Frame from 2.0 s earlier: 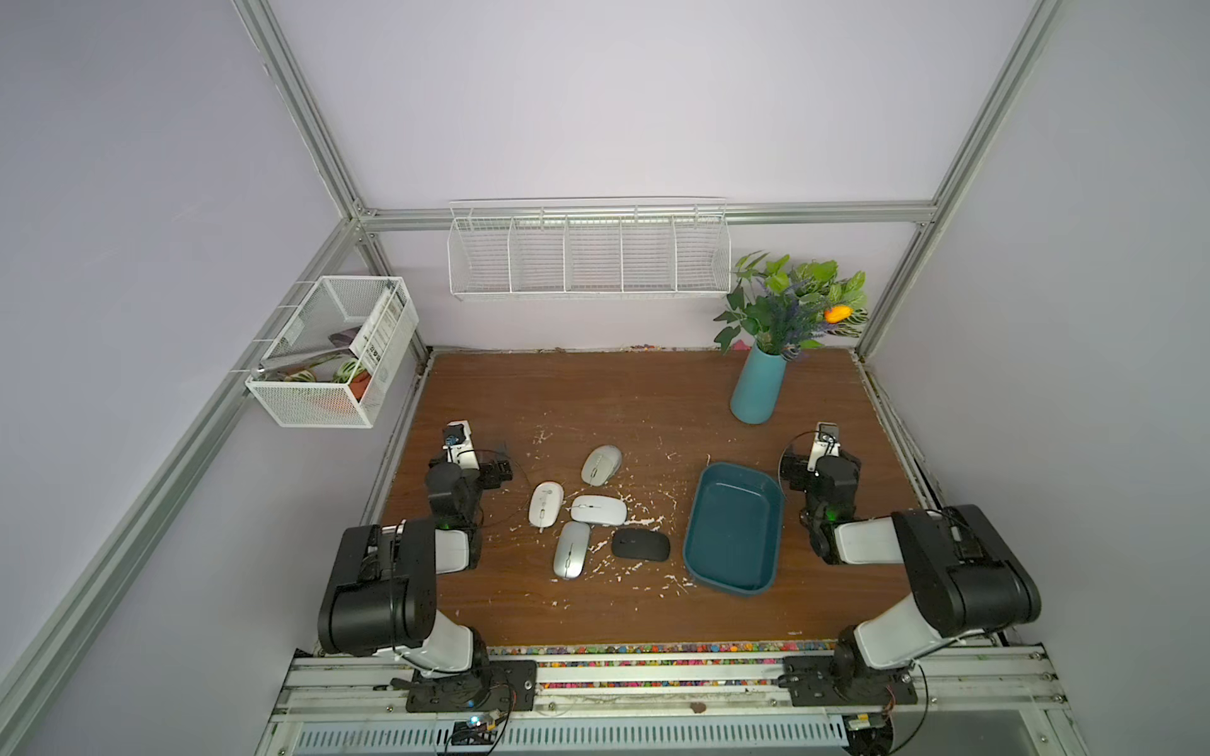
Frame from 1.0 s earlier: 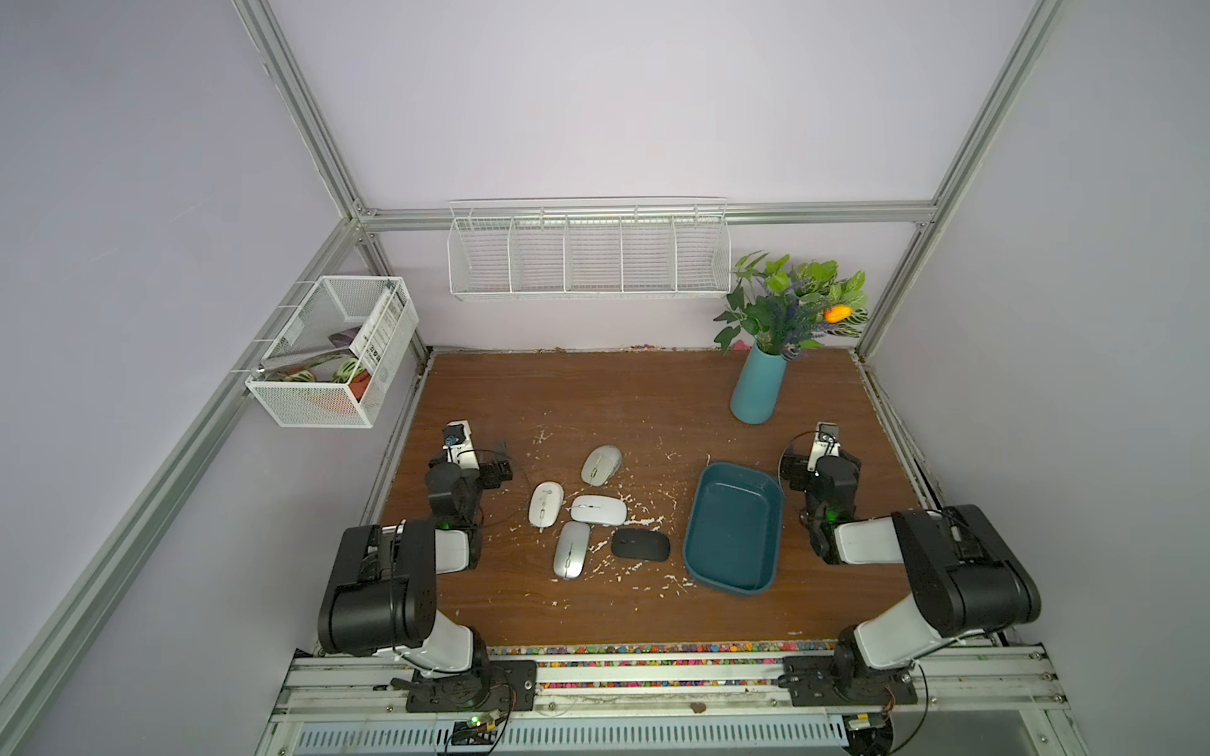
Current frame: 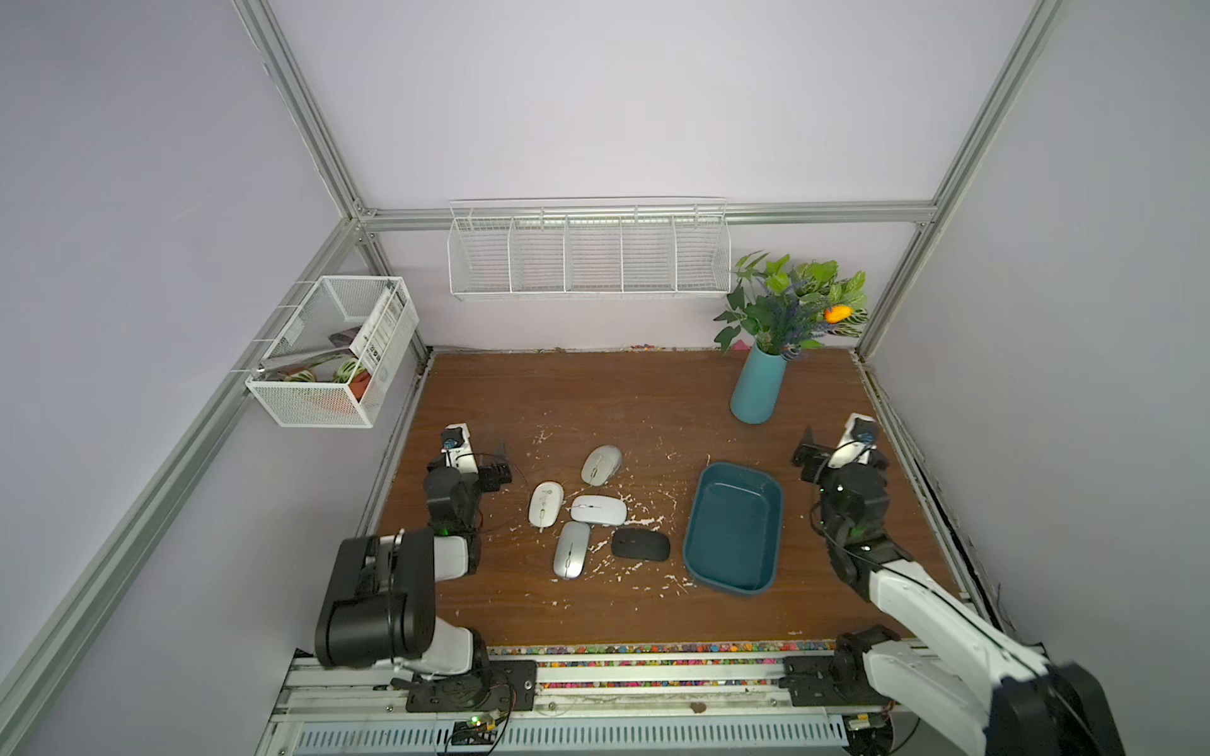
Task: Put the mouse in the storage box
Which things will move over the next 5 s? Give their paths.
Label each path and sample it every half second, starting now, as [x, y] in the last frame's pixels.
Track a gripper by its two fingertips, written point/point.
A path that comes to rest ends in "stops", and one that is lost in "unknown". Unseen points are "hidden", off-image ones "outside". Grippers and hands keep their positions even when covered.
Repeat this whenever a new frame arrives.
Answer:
white rounded mouse: [546, 503] [546, 503] [546, 503] [546, 503] [545, 503] [565, 493] [639, 481] [637, 499] [637, 499] [638, 496] [662, 489]
robot's left gripper: [456, 447]/[503, 443] [458, 460]/[497, 438] [503, 467]/[540, 450] [525, 506]/[565, 496] [529, 508]/[558, 503] [545, 479]/[575, 476] [624, 477]/[647, 501] [625, 488]/[644, 518] [625, 490]/[644, 520] [623, 490]/[642, 520] [604, 472]/[640, 515]
robot's right gripper: [810, 427]/[860, 442] [774, 461]/[819, 470] [755, 483]/[798, 487] [753, 485]/[795, 489] [752, 488]/[795, 492] [749, 489]/[790, 493] [696, 477]/[717, 476] [655, 492]/[672, 494] [626, 490]/[638, 492] [617, 495]/[624, 497] [656, 467]/[663, 472]

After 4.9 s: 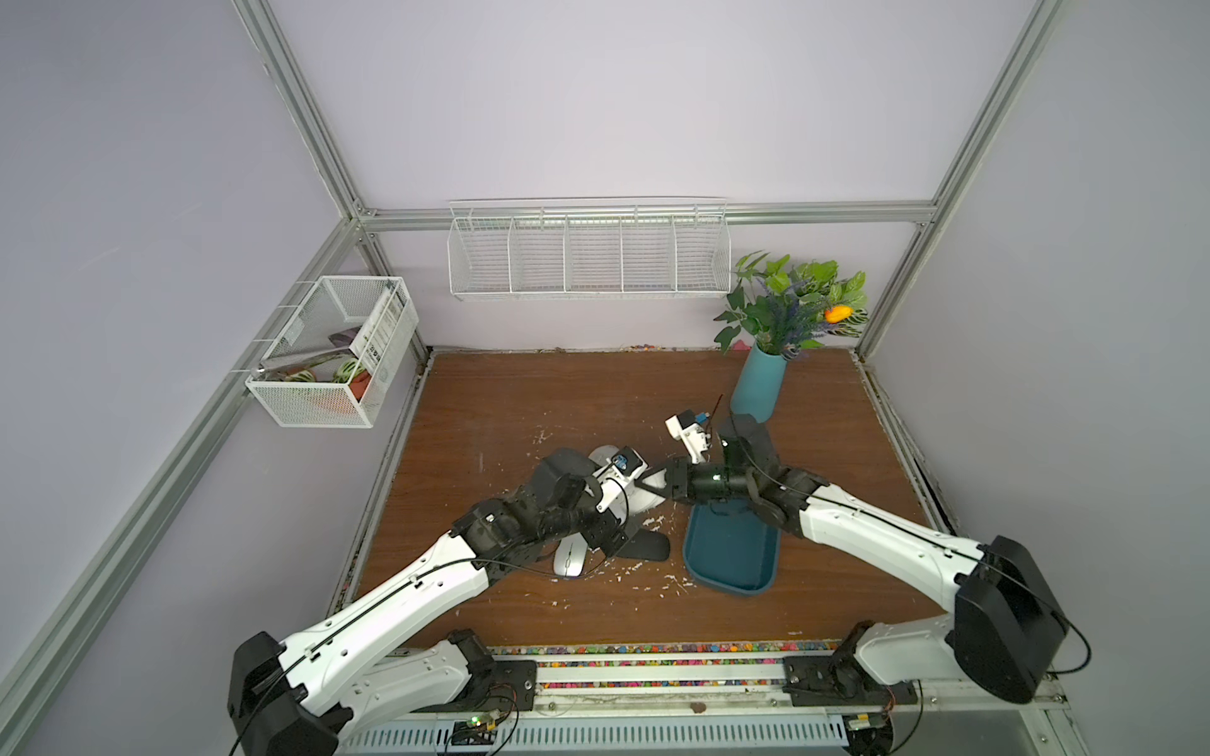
white rounded mouse: [648, 490] [719, 487] [764, 487] [789, 481] [768, 472] [751, 472] stops
teal storage box: [734, 527] [734, 527] [737, 524] [750, 515] stops
robot's left gripper: [609, 475]/[643, 519] [574, 476]/[618, 511] [564, 483]/[609, 515] [566, 484]/[611, 516] [566, 484]/[611, 516] [566, 486]/[611, 517] [557, 486]/[605, 508] [564, 475]/[612, 485] [565, 445]/[607, 453] [579, 455]/[617, 468] [588, 461]/[620, 471]
robot's right gripper: [634, 478]/[641, 481] [731, 462]/[738, 469] [745, 483]/[756, 490] [777, 469]/[791, 473] [752, 457]/[764, 463] [743, 454]/[759, 467] [762, 452]/[790, 470] [743, 479]/[777, 482] stops

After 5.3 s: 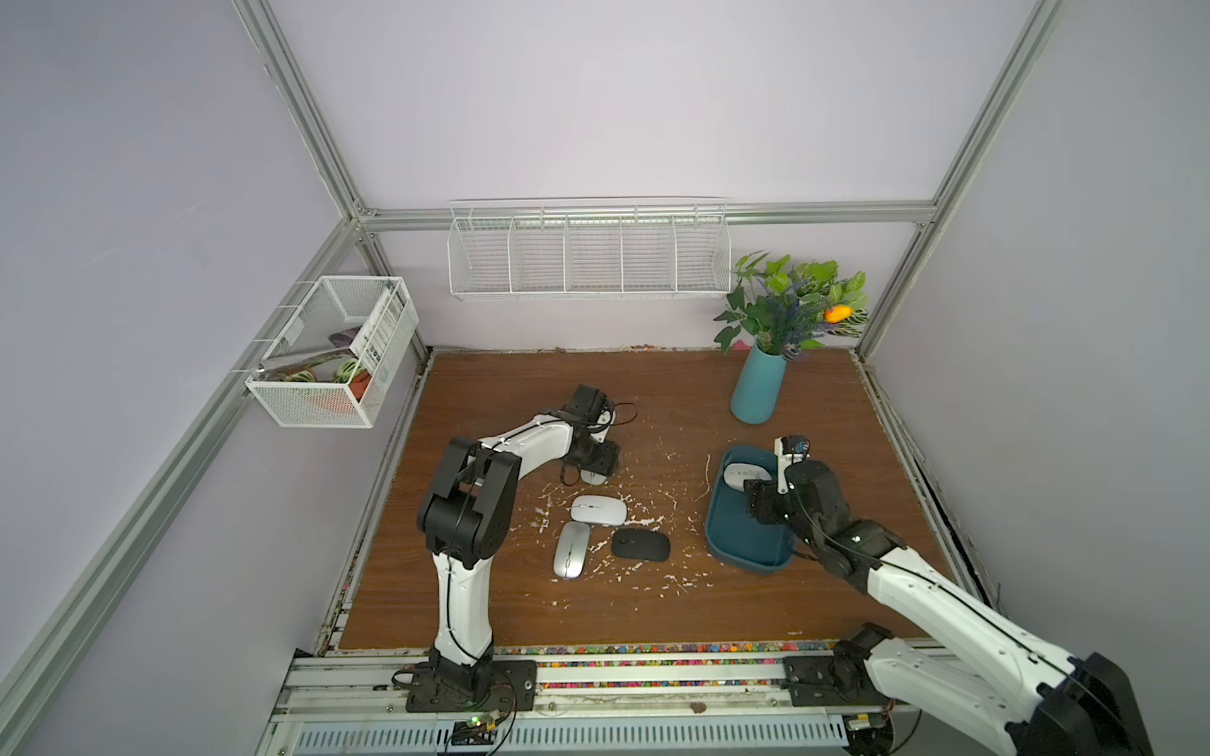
light grey mouse: [599, 465] [606, 442] [614, 440] [618, 465] [625, 477] [627, 486] [626, 490] [626, 490] [654, 480] [740, 483] [758, 494]
robot's left gripper: [591, 461]/[616, 468] [589, 444]/[616, 450] [597, 423]/[624, 441] [606, 465]/[627, 493] [611, 472]/[627, 504] [614, 472]/[629, 506] [613, 474]/[628, 508] [613, 475]/[628, 509] [603, 460]/[630, 510] stops
robot's right gripper: [743, 481]/[778, 482] [742, 481]/[778, 483] [740, 480]/[775, 481] [724, 483]/[756, 483] [713, 478]/[740, 481] [670, 458]/[687, 468] [617, 478]/[633, 485] [602, 484]/[611, 488] [623, 467]/[632, 473] [762, 462]/[771, 473] [735, 491]/[747, 501]

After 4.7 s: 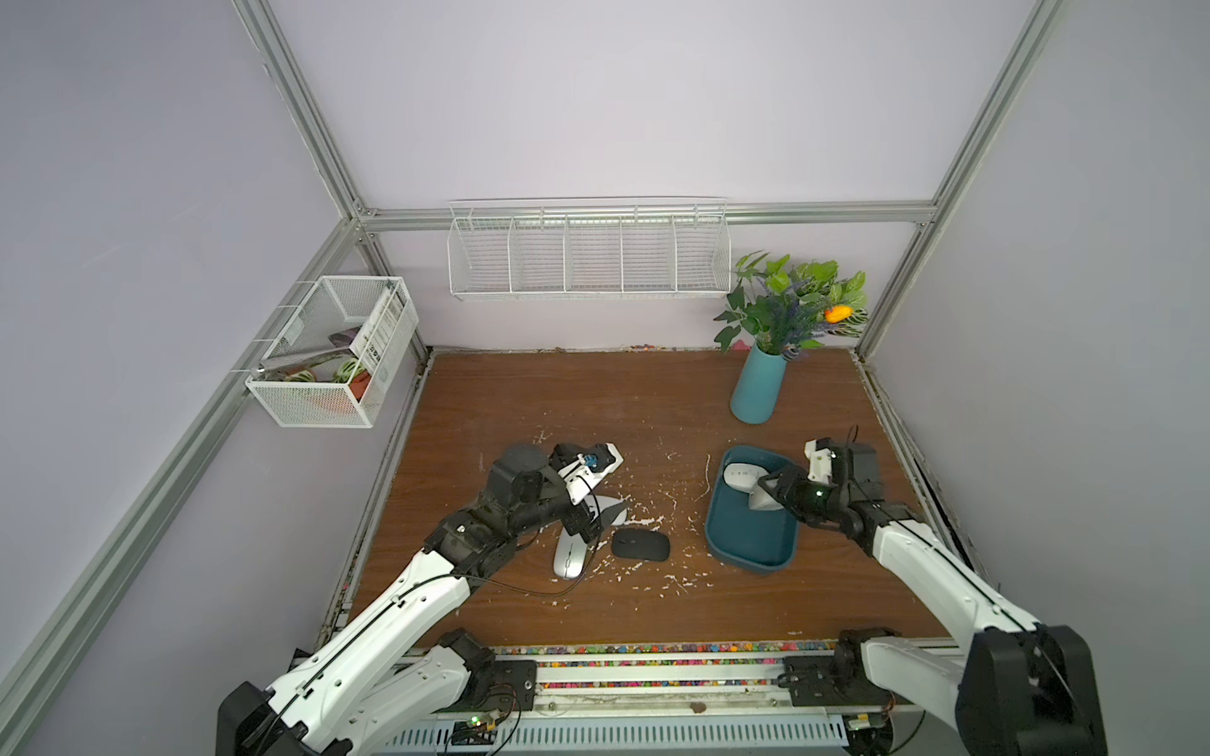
light grey mouse: [771, 493] [750, 495] [742, 500] [743, 504] [743, 505] [743, 505] [743, 505] [743, 505] [743, 505] [743, 505] hidden
silver mouse: [571, 550] [571, 550] [571, 550] [571, 550] [571, 550] [571, 550] [571, 550] [569, 550] [597, 467] [611, 485] [615, 498]
robot's left gripper: [597, 454]/[627, 502] [594, 454]/[626, 500] [591, 454]/[624, 497] [580, 452]/[620, 486] [541, 458]/[590, 462] [546, 541]/[593, 535] [552, 550]/[592, 546] [555, 548]/[584, 547] [584, 463]/[614, 468] [605, 467]/[625, 491] [612, 485]/[627, 515]
robot's right gripper: [759, 479]/[770, 491] [730, 482]/[741, 492] [736, 480]/[758, 497] [754, 470]/[783, 489] [732, 482]/[764, 488] [728, 486]/[762, 490] [731, 488]/[764, 492] [730, 488]/[763, 492] [730, 488]/[763, 492] [717, 489]/[745, 492] [668, 485]/[686, 491]

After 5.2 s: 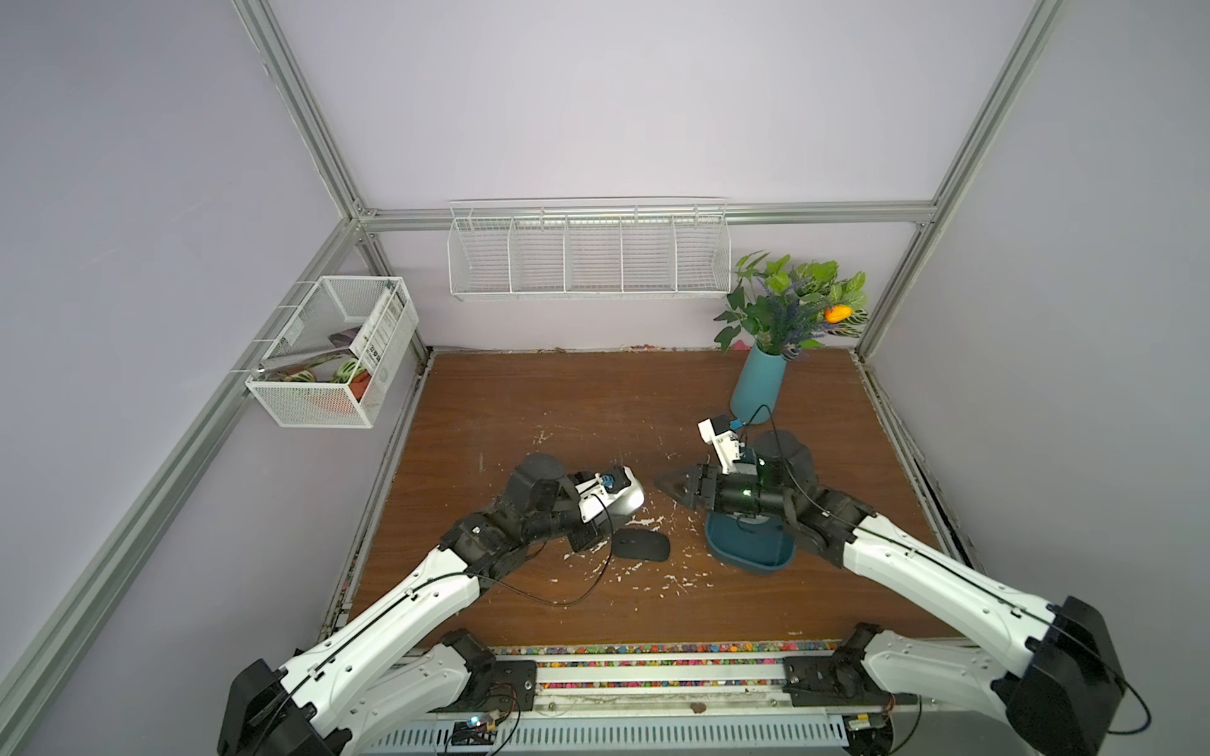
silver mouse: [616, 501] [616, 501] [618, 501] [652, 495] [763, 494] [744, 532] [740, 530] [742, 536] stops
robot's left gripper: [613, 486]/[628, 516] [615, 487]/[629, 517] [613, 488]/[627, 518] [605, 470]/[632, 519] [596, 464]/[627, 510] [589, 463]/[624, 505] [590, 464]/[625, 506] [589, 465]/[625, 505] [542, 439]/[590, 439] [557, 500]/[595, 474] [577, 530]/[615, 500]
robot's right gripper: [653, 480]/[670, 485] [610, 498]/[624, 500] [603, 504]/[610, 505] [629, 484]/[636, 486] [754, 487]/[761, 493] [727, 524]/[735, 530] [726, 516]/[743, 529] [747, 511]/[776, 530] [742, 499]/[771, 509] stops

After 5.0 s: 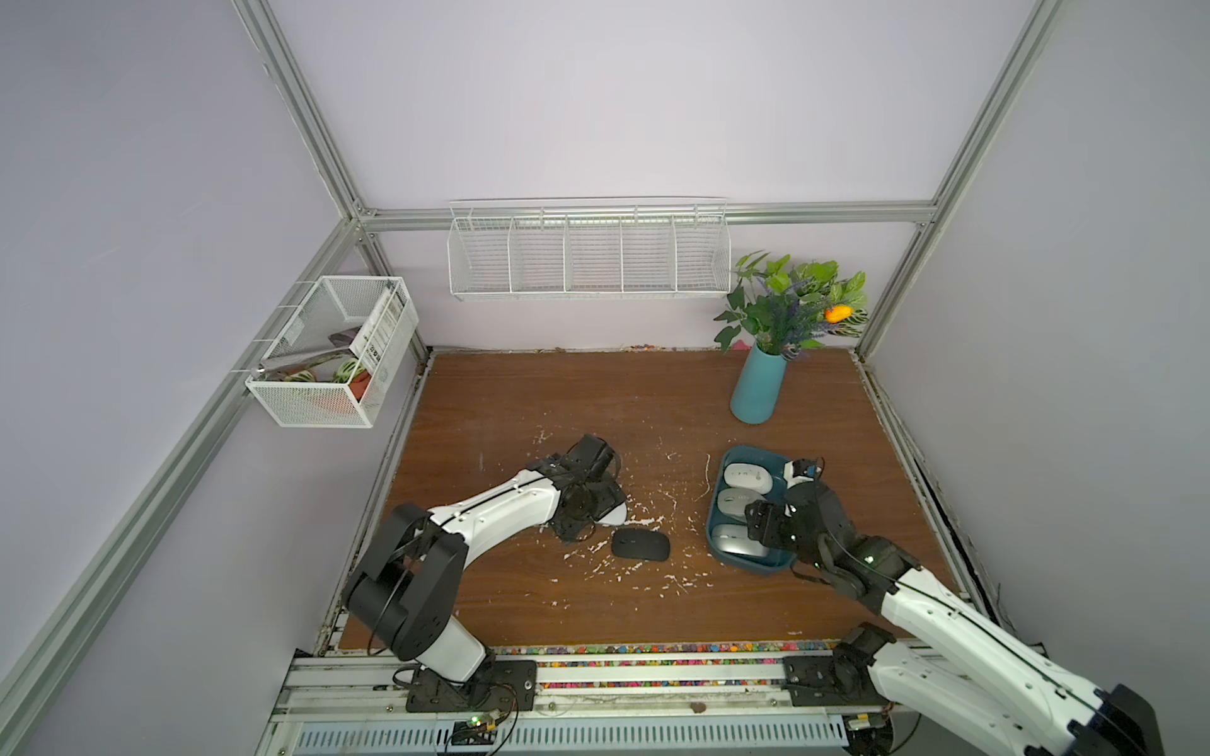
white flat mouse: [597, 510] [607, 503] [607, 503] [606, 493] [614, 444] [609, 490] [620, 501] [622, 501] [622, 501] [626, 499] [717, 461]
robot's left gripper: [577, 530]/[615, 500] [583, 502]/[620, 481] [584, 508]/[621, 497] [592, 509]/[619, 502] [601, 450]/[630, 451] [598, 477]/[616, 506] [615, 487]/[627, 519] [618, 490]/[629, 523] [618, 490]/[629, 523] [613, 478]/[632, 531] [609, 469]/[632, 523]
robot's right gripper: [743, 507]/[778, 516] [743, 508]/[777, 517] [741, 511]/[776, 520] [741, 510]/[775, 519] [735, 508]/[769, 516] [715, 499]/[740, 502] [652, 493]/[672, 492] [622, 495]/[640, 495] [603, 503]/[615, 504] [606, 500]/[613, 500] [712, 453]/[718, 458]

